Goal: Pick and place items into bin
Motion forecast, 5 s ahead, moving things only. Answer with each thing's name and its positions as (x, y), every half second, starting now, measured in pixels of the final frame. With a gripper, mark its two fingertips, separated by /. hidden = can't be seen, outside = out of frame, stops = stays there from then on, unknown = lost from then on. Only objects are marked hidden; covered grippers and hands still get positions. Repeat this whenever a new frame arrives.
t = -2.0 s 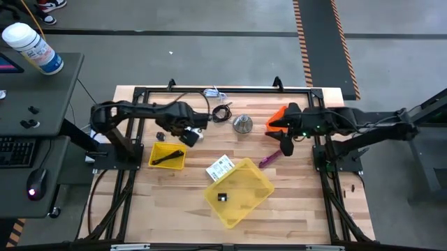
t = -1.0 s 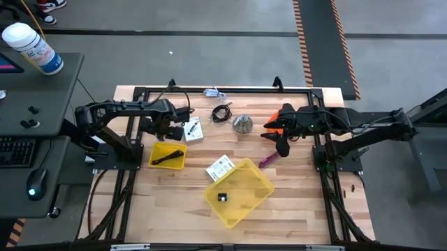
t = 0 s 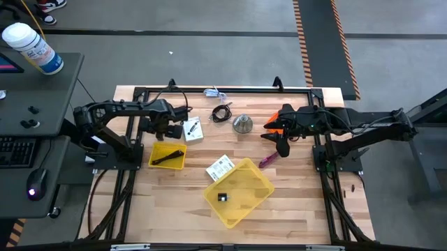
robot's left gripper: (155, 133)/(164, 135) (155, 132)/(164, 134) (154, 135)/(163, 136) (155, 136)/(162, 137) (160, 135)/(167, 136) (192, 135)/(198, 137) (221, 158)/(225, 162) (225, 182)/(226, 188) (228, 182)/(229, 189) (229, 186)/(229, 193) (229, 185)/(229, 196)
robot's right gripper: (261, 135)/(263, 128) (261, 135)/(263, 128) (261, 136)/(263, 128) (261, 137)/(263, 130) (262, 138)/(262, 130) (266, 125)/(268, 117) (267, 114)/(270, 108) (266, 138)/(268, 133) (262, 167)/(265, 162) (255, 176)/(258, 170) (254, 175)/(256, 169)

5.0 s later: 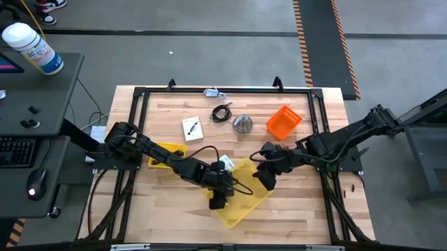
robot's left gripper: (229, 185)/(229, 196) (229, 178)/(230, 190) (220, 160)/(223, 170) (218, 137)/(223, 145) (208, 120)/(213, 125) (202, 104)/(207, 110) (200, 98)/(204, 104) stops
robot's right gripper: (254, 175)/(256, 169) (260, 173)/(263, 167) (273, 159)/(276, 153) (272, 142)/(273, 136) (269, 146)/(269, 141) (270, 145)/(269, 140) (272, 145)/(271, 140) (274, 148)/(272, 143) (271, 157)/(269, 152) stops

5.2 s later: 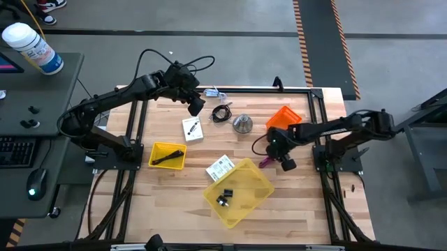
bundled magenta cable: (273, 157) (270, 154) (262, 149) (251, 130) (240, 111) (230, 93) (230, 95) (230, 97) (230, 99) (223, 108) (208, 120)
robot's left gripper: (200, 96)/(205, 101) (200, 96)/(205, 101) (200, 96)/(205, 101) (201, 96)/(205, 101) (211, 93)/(214, 98) (219, 83)/(221, 89) (221, 79)/(223, 85) (223, 81)/(223, 87) (223, 84)/(223, 84) (220, 92)/(220, 92) (208, 107)/(208, 107)
robot's right gripper: (273, 160)/(270, 155) (269, 158)/(268, 156) (262, 151)/(262, 151) (245, 129)/(245, 128) (229, 102)/(229, 102) (228, 91)/(228, 91) (227, 93)/(227, 93) (227, 96)/(227, 96) (227, 98)/(227, 96) (228, 106)/(227, 100) (232, 101)/(231, 95)

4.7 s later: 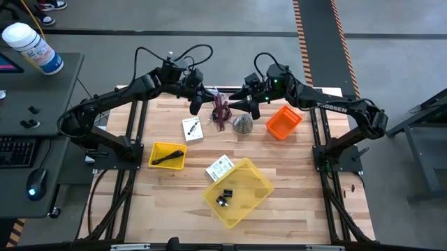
bundled magenta cable: (219, 112) (200, 125) (180, 132) hidden hidden hidden hidden hidden hidden hidden hidden
robot's left gripper: (217, 98)/(217, 98) (201, 111)/(201, 111) (180, 125)/(180, 125) (171, 147)/(171, 147) (175, 153)/(175, 153) (177, 153)/(177, 153) (176, 154)/(176, 154) (177, 155)/(177, 155) (176, 156)/(176, 156) (177, 155)/(175, 158) (182, 140)/(180, 146)
robot's right gripper: (229, 106)/(228, 99) (235, 96)/(235, 91) (237, 96)/(237, 92) (237, 98)/(237, 94) (238, 98)/(238, 95) (237, 102)/(237, 98) stops

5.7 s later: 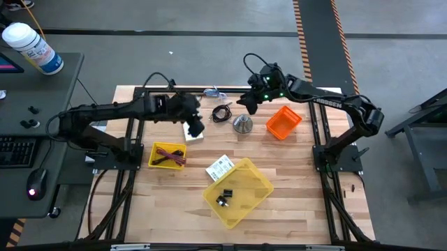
robot's left gripper: (199, 113)/(202, 117) (196, 106)/(200, 110) (195, 101)/(198, 105) (203, 103)/(205, 107) (214, 103)/(216, 106) (216, 106)/(218, 109) (216, 109)/(219, 113) (219, 108)/(222, 111) (217, 104)/(220, 107) (212, 103)/(214, 106) (212, 108)/(213, 111)
robot's right gripper: (237, 102)/(239, 99) (230, 105)/(234, 101) (226, 92)/(231, 88) (234, 87)/(240, 84) (240, 84)/(246, 81) (243, 81)/(248, 78) (242, 83)/(247, 80) stops

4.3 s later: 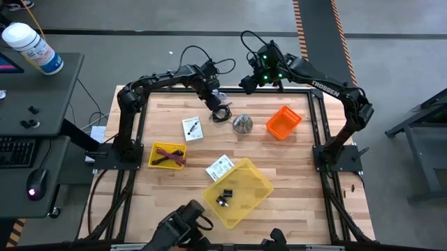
coiled black cable: (221, 113) (221, 113) (221, 113) (220, 114) (216, 116) (218, 105) (214, 100) (204, 112) (195, 133) (182, 149) (172, 155)
robot's left gripper: (212, 103)/(215, 106) (210, 108)/(212, 111) (214, 109)/(216, 112) (215, 111)/(216, 113) (213, 114)/(213, 114) (216, 99)/(216, 99) (210, 96)/(210, 96) (198, 102)/(198, 102) (191, 125)/(191, 125) (180, 142)/(180, 143) (166, 148)/(166, 148)
robot's right gripper: (240, 86)/(245, 82) (239, 85)/(245, 81) (239, 85)/(245, 81) (240, 84)/(245, 81) (240, 84)/(245, 81) (244, 90)/(249, 85) (255, 94)/(259, 88) (259, 106)/(262, 100) (264, 120)/(266, 113) (265, 120)/(267, 113) (264, 116)/(267, 110)

